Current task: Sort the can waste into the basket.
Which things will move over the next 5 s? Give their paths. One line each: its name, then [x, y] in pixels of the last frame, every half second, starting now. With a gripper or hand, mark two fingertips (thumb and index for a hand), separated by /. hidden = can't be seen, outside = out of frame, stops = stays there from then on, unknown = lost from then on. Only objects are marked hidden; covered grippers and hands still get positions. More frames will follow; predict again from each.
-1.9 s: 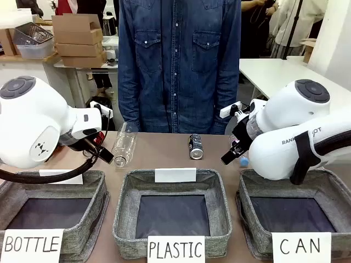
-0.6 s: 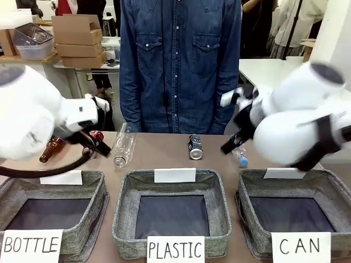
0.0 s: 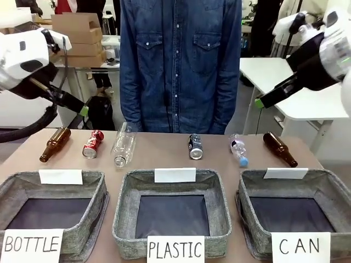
large clear plastic bottle: [124, 145] [124, 145] [124, 145] [124, 145] [124, 145] [122, 146] [154, 112] [170, 55] [178, 100] [173, 187] [171, 206]
hand on the left: outside outside outside [145, 131]/[138, 136] [138, 121]/[125, 124] [135, 139]/[123, 145] [162, 94]/[148, 122] [154, 50]/[180, 67] [168, 80]/[173, 101] [188, 176]/[185, 189] outside
robot's left gripper: [86, 113]/[63, 102] [77, 125]/[72, 126] [45, 93]/[61, 115] [43, 92]/[59, 115] [40, 97]/[52, 119] [54, 91]/[57, 113] outside [69, 96]/[66, 117] [61, 93]/[55, 114] [11, 104]/[7, 129] [41, 107]/[33, 128]
robot's right gripper: [282, 89]/[259, 103] [286, 115]/[274, 106] [297, 124]/[299, 93] [299, 126]/[299, 95] stops

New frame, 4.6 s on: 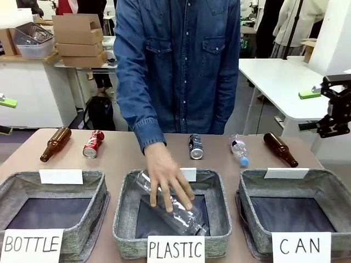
dented red can: [93, 144] [93, 144] [93, 144] [93, 144] [93, 144] [93, 144] [93, 144] [96, 145] [91, 135] [80, 108] [67, 115]
small plastic bottle with blue cap: [239, 150] [239, 150] [239, 150] [239, 150] [239, 150] [239, 150] [239, 150] [239, 150] [226, 137] [194, 65] [189, 54]
hand on the right: outside outside outside outside outside outside outside [220, 108]/[218, 121] [216, 118]/[227, 132] [201, 57]/[182, 68] [200, 50]/[177, 56]
robot's left gripper: [14, 106]/[10, 130] [36, 106]/[29, 128] [17, 114]/[13, 138] [90, 110]/[77, 128] [95, 123]/[76, 130] [106, 139]/[85, 141] [104, 143]/[93, 144] [103, 146]/[92, 146] [101, 145]/[92, 145] [88, 112]/[78, 112] [71, 120]/[71, 117]

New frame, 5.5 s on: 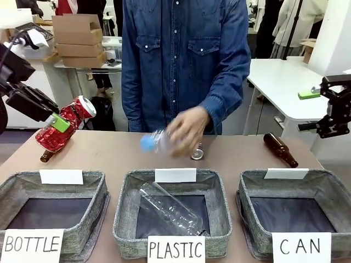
dented red can: [65, 124] [20, 111] [18, 120] [82, 113] [142, 99] [267, 111] [292, 157] [298, 187] [300, 213] stops
small plastic bottle with blue cap: [168, 142] [154, 213] [150, 222] stops
brown glass bottle: [56, 144] [56, 144] [56, 144] [56, 144] [56, 144] [56, 144] [56, 144] [56, 144] [56, 144] [73, 130] [127, 95]
hand on the left: outside outside outside outside outside outside outside outside [72, 138]/[53, 136] [80, 130]/[68, 131] [125, 94]/[132, 96]
hand on the right: [167, 130]/[171, 141] [138, 200]/[135, 214] [146, 190]/[140, 203] [204, 130]/[203, 138] [207, 136]/[209, 143] outside outside outside outside outside outside
robot's left gripper: [67, 128]/[71, 124] [22, 118]/[29, 110] [14, 131]/[20, 121] [71, 120]/[77, 112] [121, 108]/[124, 101] [262, 113]/[258, 108] [308, 169]/[301, 162] [305, 173]/[293, 161] [303, 176]/[290, 162] [296, 158]/[281, 146] [194, 111]/[184, 111]
robot's right gripper: [300, 127]/[301, 96] [300, 127]/[301, 96] [300, 127]/[301, 96] [300, 127]/[301, 96] [302, 127]/[302, 96] outside outside outside outside outside outside

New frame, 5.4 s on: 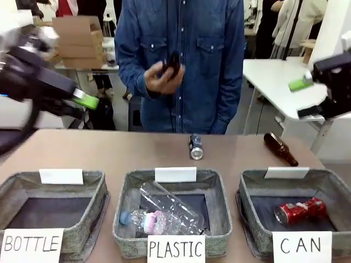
brown glass bottle: [171, 67] [167, 58] [97, 149] [54, 210] [45, 214] [40, 215] stops
brown glass bottle: [280, 149] [280, 149] [280, 149] [280, 149] [280, 149] [280, 149] [280, 149] [280, 149] [280, 149] [280, 149] [267, 134]
hand on the left: [161, 64]/[183, 67] [155, 59]/[180, 57] [98, 140]/[95, 152] [62, 199]/[45, 219] [108, 141]/[99, 149] outside outside outside outside outside outside
hand on the right: outside outside outside [209, 137]/[212, 144] outside outside outside outside [252, 127]/[261, 133] [271, 148]/[286, 148] [263, 132]/[276, 135]
robot's left gripper: [95, 105]/[88, 115] [15, 98]/[21, 126] [33, 101]/[35, 126] outside outside [6, 91]/[16, 125] [31, 91]/[39, 125] [26, 91]/[34, 125] stops
robot's right gripper: [300, 114]/[292, 86] [256, 105]/[251, 69] [255, 104]/[251, 68] [255, 105]/[251, 69] [255, 105]/[251, 69] [255, 105]/[251, 69] [256, 107]/[251, 71] [313, 122]/[289, 109] [321, 120]/[294, 110] [302, 131]/[280, 123] [332, 113]/[326, 91]

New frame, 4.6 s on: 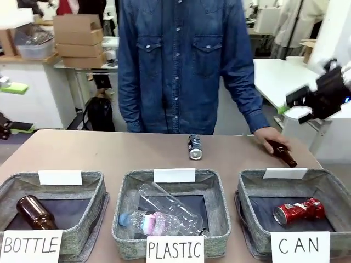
brown glass bottle: [39, 215] [39, 215] [39, 215] [39, 215] [39, 215] [39, 215] [39, 215] [38, 216] [32, 219] stops
brown glass bottle: [280, 149] [264, 130] [194, 56] [184, 41] [153, 76] [109, 138] [64, 199] [64, 206] [58, 209] stops
hand on the left: outside outside outside [150, 121]/[148, 129] [135, 119]/[129, 129] [104, 155]/[89, 167] [73, 192]/[49, 204] [87, 185]/[69, 200] [138, 118]/[133, 122] outside outside
hand on the right: [271, 152]/[286, 151] [261, 127]/[274, 131] [203, 52]/[181, 62] [192, 37]/[170, 47] [193, 58]/[176, 68] [201, 96]/[194, 105] [210, 134]/[212, 141] outside outside outside outside
robot's right gripper: [301, 123]/[281, 113] [327, 116]/[320, 95] [306, 118]/[296, 100] [295, 110]/[283, 93] [308, 104]/[299, 84] [299, 110]/[288, 92] [223, 121]/[205, 113] [214, 138]/[195, 135] [215, 142]/[195, 142] [204, 148]/[185, 149] [195, 151]/[193, 151]

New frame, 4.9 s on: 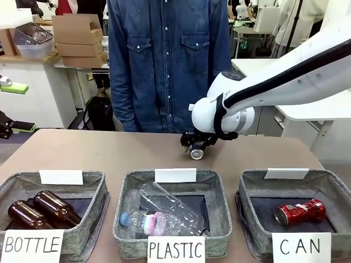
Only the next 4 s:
dented red can: [299, 212] [299, 212] [299, 212] [299, 212] [299, 212] [299, 212] [309, 217] [313, 218] [312, 218]
black soda can: [196, 147] [196, 147] [195, 147] [224, 143] [280, 161] [298, 182] [290, 207] [288, 217] [289, 218]
robot's right gripper: [201, 150]/[187, 150] [199, 153]/[190, 153] [198, 153]/[191, 152] [220, 148]/[213, 149] [301, 175]/[298, 178] [311, 170]/[305, 176] [309, 169]/[303, 175] [293, 154]/[287, 145] [284, 137]/[285, 113]

